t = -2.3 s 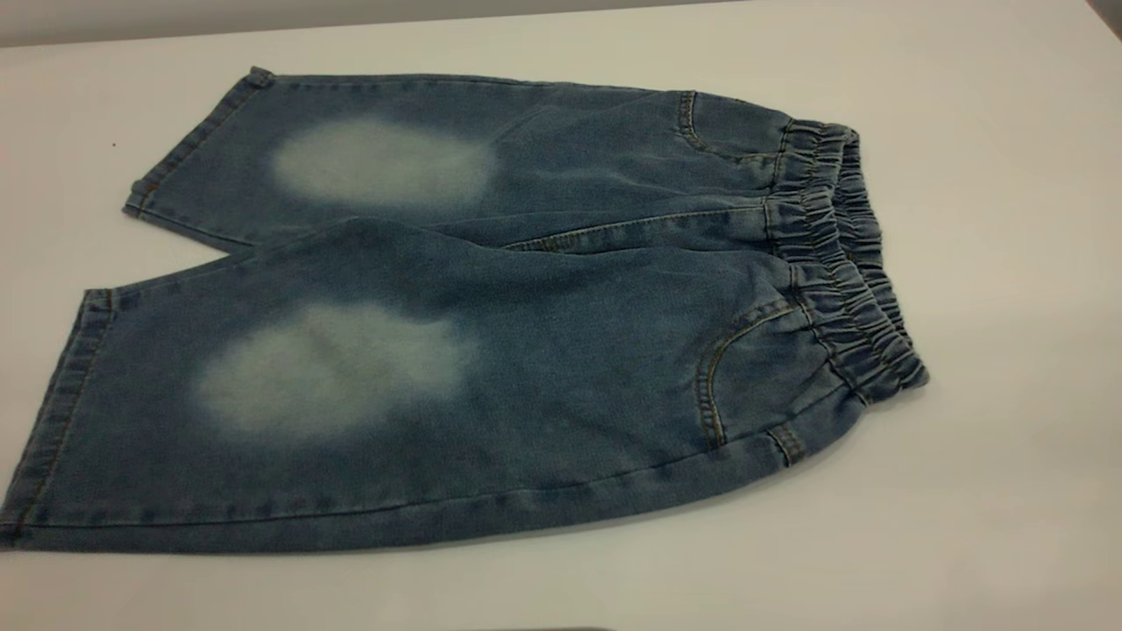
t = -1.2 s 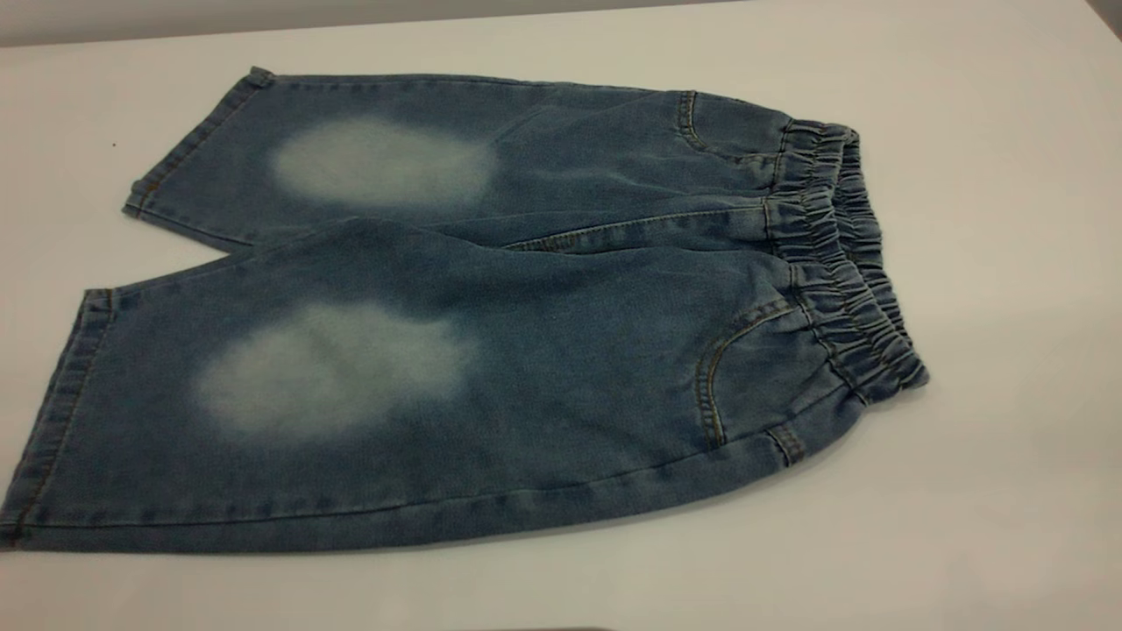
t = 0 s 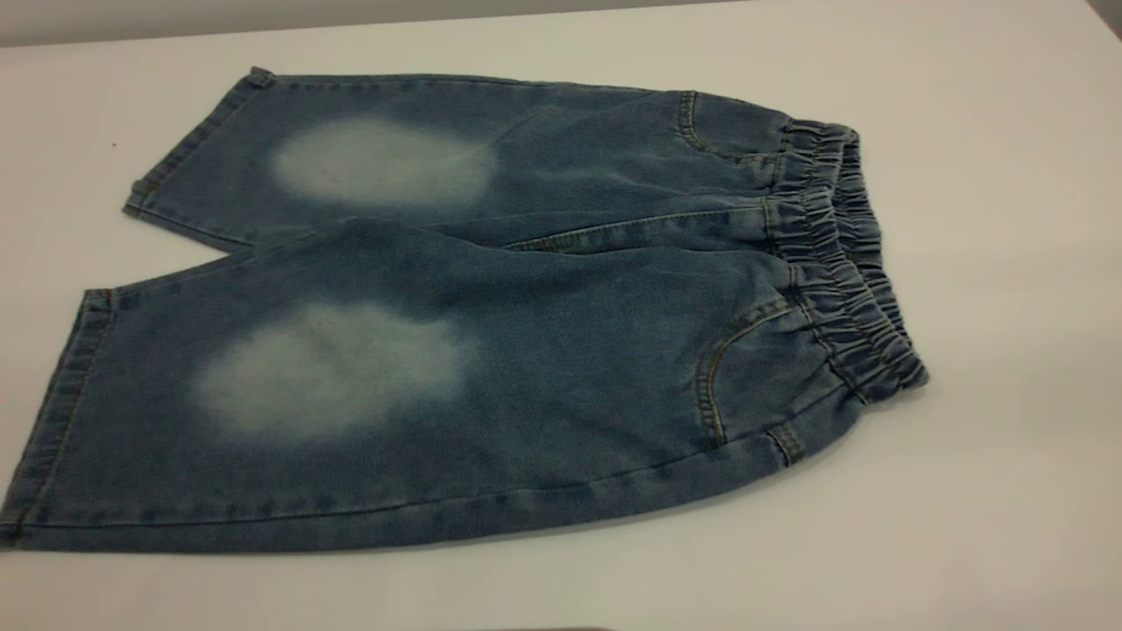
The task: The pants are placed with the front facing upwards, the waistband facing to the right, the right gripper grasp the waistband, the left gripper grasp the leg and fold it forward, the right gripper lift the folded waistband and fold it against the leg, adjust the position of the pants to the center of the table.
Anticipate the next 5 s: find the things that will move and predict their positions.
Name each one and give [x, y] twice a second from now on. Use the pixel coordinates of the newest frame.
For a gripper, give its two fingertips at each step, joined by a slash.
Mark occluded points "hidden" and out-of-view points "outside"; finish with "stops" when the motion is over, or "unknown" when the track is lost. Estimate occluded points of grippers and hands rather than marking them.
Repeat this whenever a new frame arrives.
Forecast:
robot's left gripper: outside outside outside/[47, 84] [105, 112]/[161, 111] [117, 105]/[173, 108] [117, 104]/[173, 107] [117, 104]/[173, 107] [117, 104]/[173, 107] [117, 104]/[173, 107] [116, 104]/[173, 108] outside/[29, 282]
robot's right gripper: outside outside [926, 291]/[1004, 334] [825, 351]/[887, 399] [837, 408]/[902, 448] [836, 364]/[899, 396] [860, 362]/[925, 388] [810, 355]/[868, 378] [785, 314]/[831, 336] [823, 342]/[839, 349] [806, 332]/[810, 334]

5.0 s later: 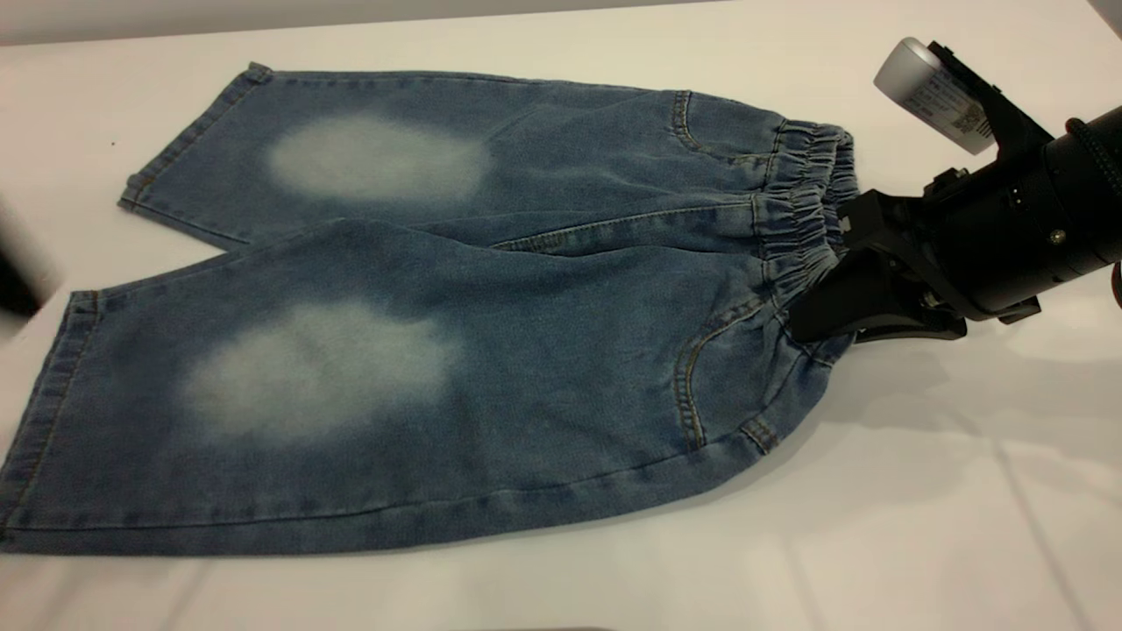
blue denim pants: [442, 314] [442, 314] [442, 314] [442, 305] [462, 300] [495, 271] [521, 227] [548, 216] [567, 218] [573, 216] [579, 213]
robot's left gripper: outside/[29, 282] outside [39, 457]/[85, 507] [64, 473]/[88, 499] [74, 469]/[76, 472] outside outside [196, 38]/[199, 41] [289, 33]/[294, 36] [292, 53]/[321, 57] [291, 44]/[341, 31]
robot's right gripper: [806, 332]/[810, 334] [805, 332]/[809, 333] [804, 331]/[808, 333] [803, 331]/[807, 333] [818, 315]/[822, 317] [927, 363]/[931, 365] [894, 247]/[898, 252] [855, 217]/[857, 223] [837, 158]/[839, 166] [871, 161]/[874, 181] [880, 113]/[888, 172]

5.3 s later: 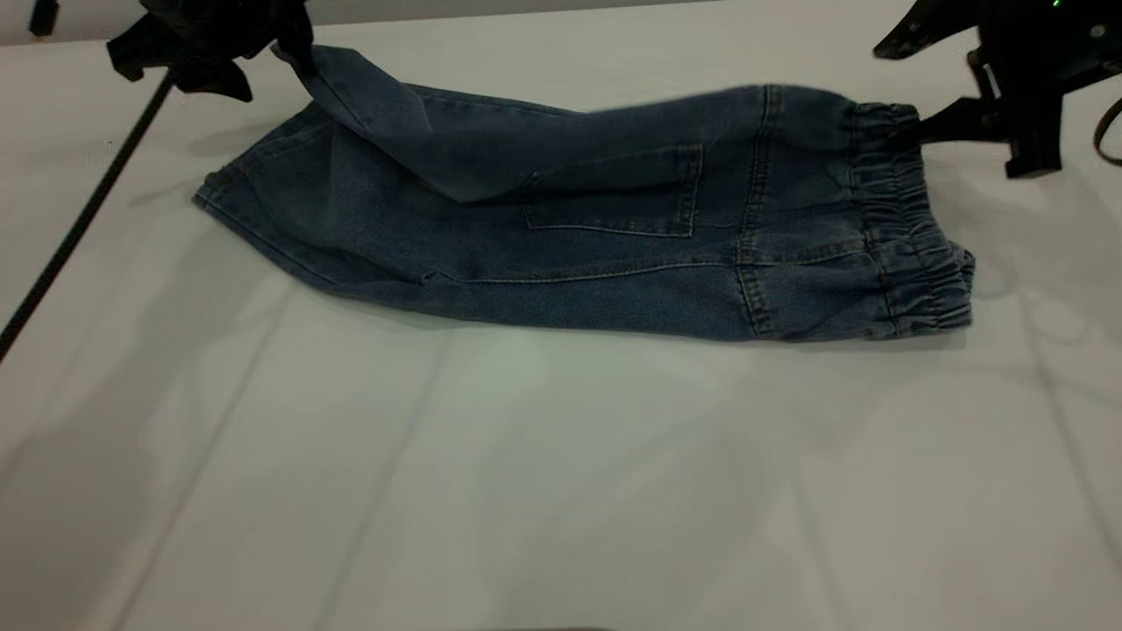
blue denim pants: [582, 212] [582, 208] [582, 205] [582, 205] [582, 205] [583, 201] [580, 193] [539, 178] [527, 159] [576, 175] [566, 175]
robot's left gripper: [279, 50]/[326, 26] outside outside outside outside outside outside [422, 14]/[476, 35] [603, 163]/[653, 189] [635, 125]/[688, 154] [492, 145]/[540, 175]
robot's right gripper: [903, 77]/[910, 137] [906, 39]/[917, 103] [854, 226]/[898, 280] [825, 322]/[901, 382] [812, 306]/[878, 368] [909, 246]/[964, 313] [905, 205]/[946, 265] [885, 153]/[888, 159] outside outside outside

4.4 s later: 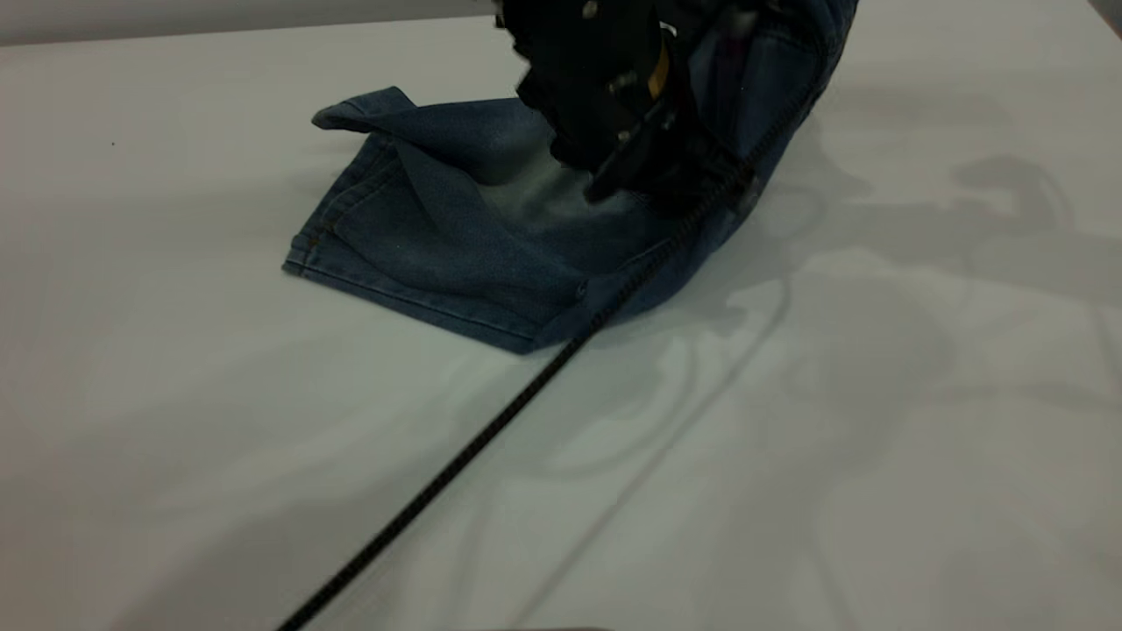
blue denim pants: [579, 175] [565, 175] [570, 175] [581, 183] [553, 201] [527, 211] [501, 219] [501, 222] [500, 238] [518, 287] [516, 291]
robot's left gripper: [667, 151]/[721, 178] [490, 126]/[539, 156] [522, 165]/[572, 192] outside outside stops
robot's right gripper: outside outside outside outside outside [451, 56]/[505, 72] [334, 42]/[411, 63] [420, 123]/[475, 152] [440, 225]/[492, 249] [455, 311]/[517, 304] [370, 133]/[434, 124]

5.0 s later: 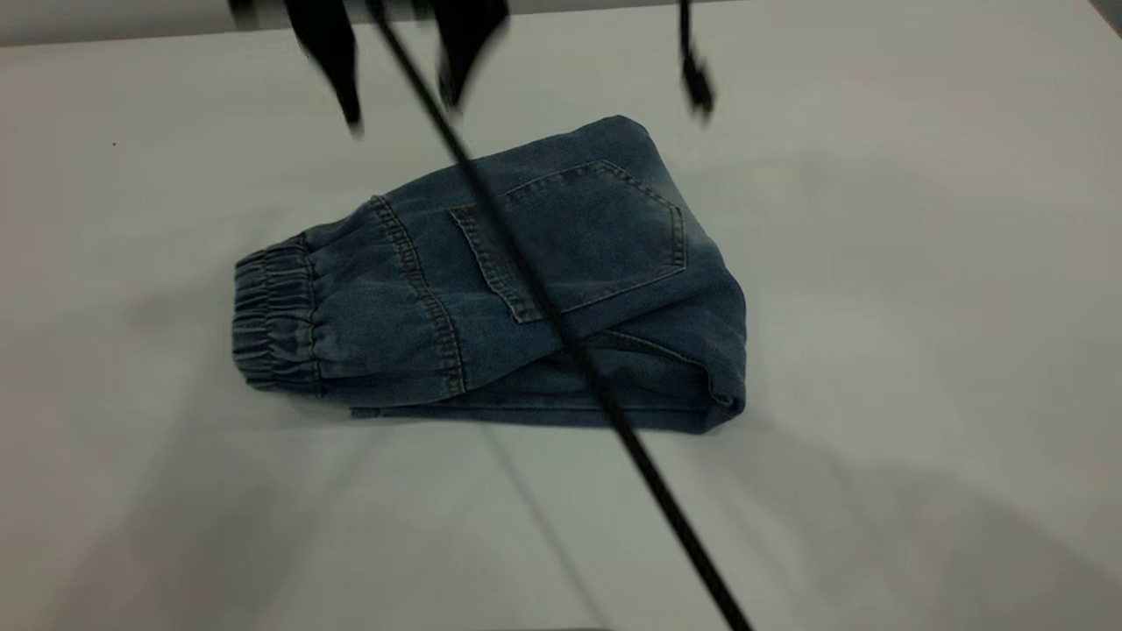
robot's right gripper: [358, 98]/[424, 89] outside outside stops

